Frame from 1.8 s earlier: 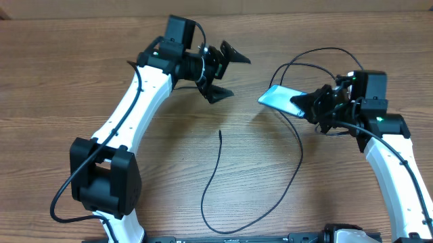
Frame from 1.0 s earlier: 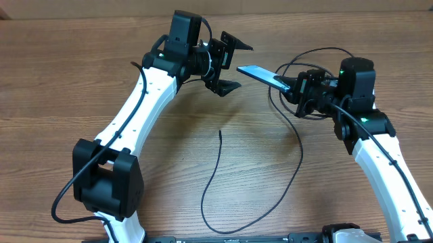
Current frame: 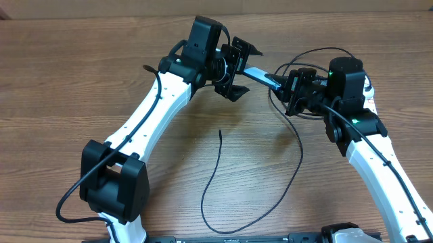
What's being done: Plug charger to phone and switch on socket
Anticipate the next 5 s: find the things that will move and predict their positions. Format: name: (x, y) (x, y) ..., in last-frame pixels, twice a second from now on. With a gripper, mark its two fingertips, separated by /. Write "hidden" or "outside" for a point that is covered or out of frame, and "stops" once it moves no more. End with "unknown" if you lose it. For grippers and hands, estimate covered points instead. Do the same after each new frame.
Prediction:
blue-screen Galaxy phone: (257, 75) (257, 76) (256, 78) (256, 80) (256, 78) (256, 80) (233, 74) (206, 71) (173, 81) (155, 87) (148, 91)
robot's left gripper: (248, 88)/(259, 54) (251, 87)/(262, 58) (252, 83)/(260, 62) (254, 77)/(258, 68) (256, 73)/(256, 71) (256, 73)/(256, 72) (249, 70)/(249, 69) (206, 64)/(206, 63) (174, 70)/(175, 70) (160, 73)/(160, 72) (157, 76)/(158, 76)
robot's right gripper: (265, 80)/(265, 80) (266, 80)/(266, 81) (262, 82)/(262, 82) (262, 82)/(262, 82) (262, 81)/(262, 81) (262, 79)/(261, 85) (261, 65)/(256, 100) (256, 69)/(258, 102) (247, 71)/(258, 90) (232, 90)/(261, 102) (221, 127)/(252, 131)

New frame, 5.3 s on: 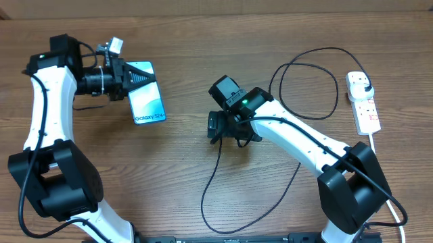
blue-screen Galaxy phone: (145, 92) (129, 97) (129, 97) (129, 97) (129, 97) (129, 97) (129, 97) (130, 97) (124, 76) (123, 54) (131, 36)
black charger cable plug: (220, 135) (220, 135) hidden hidden hidden hidden hidden hidden hidden (182, 86) (177, 72)
robot's left gripper: (152, 78)/(152, 78) (138, 82)/(138, 82) (138, 82)/(138, 82) (138, 82)/(138, 82) (138, 82)/(138, 82) (138, 82)/(138, 82) (138, 82)/(138, 82) (138, 82)/(138, 82) (135, 60)/(134, 60) (123, 31)/(123, 30) (146, 3)/(146, 3)
robot's right gripper: (215, 131)/(247, 134) (215, 134)/(245, 136) (213, 134)/(243, 135) (213, 136)/(241, 136) (214, 143)/(234, 142) (221, 141)/(224, 140) (222, 138)/(223, 138) (222, 139)/(222, 139) (203, 110)/(203, 110) (186, 96)/(186, 96) (177, 72)/(177, 72)

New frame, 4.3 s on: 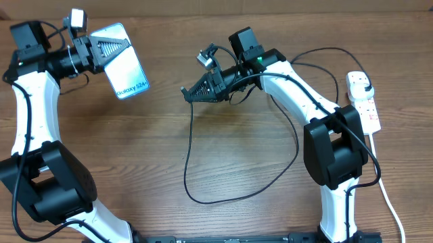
blue-screen Galaxy phone: (120, 61) (128, 43) (136, 25) (142, 17) (147, 17) (146, 18) (146, 19) (146, 18) (145, 17) (143, 16) (138, 14)
black charger cable plug: (185, 92) (179, 78) (173, 64) (170, 55) (169, 52) (167, 53) (166, 53) (166, 52) (166, 50) (168, 48) (168, 45)
robot's left gripper: (129, 45)/(129, 45) (135, 7)/(135, 6) (142, 0)/(142, 0) outside outside (150, 0)/outside (150, 0)/outside outside outside outside outside
robot's right gripper: (188, 99)/(188, 99) (180, 82)/(180, 82) (175, 66)/(175, 66) (173, 61)/(173, 61) (173, 59)/(173, 59) (172, 60)/(172, 60) (169, 61)/(169, 61) (170, 60)/(170, 60) (170, 58)/(170, 58) (172, 53)/(172, 53) (172, 52)/(172, 52)

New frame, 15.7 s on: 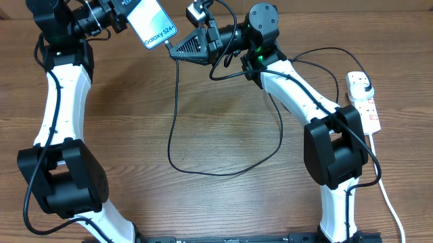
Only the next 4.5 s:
blue-screen Galaxy phone: (143, 14) (146, 14) (146, 14) (147, 15) (147, 14) (147, 14) (147, 14) (149, 18) (150, 21) (152, 26)
black charger cable plug: (168, 45) (169, 46) (169, 46) (169, 46) (168, 46) (168, 45) (168, 45) (168, 51) (167, 55) (167, 63)
robot's left gripper: outside outside outside outside outside outside outside outside outside (156, 1)/(156, 1)

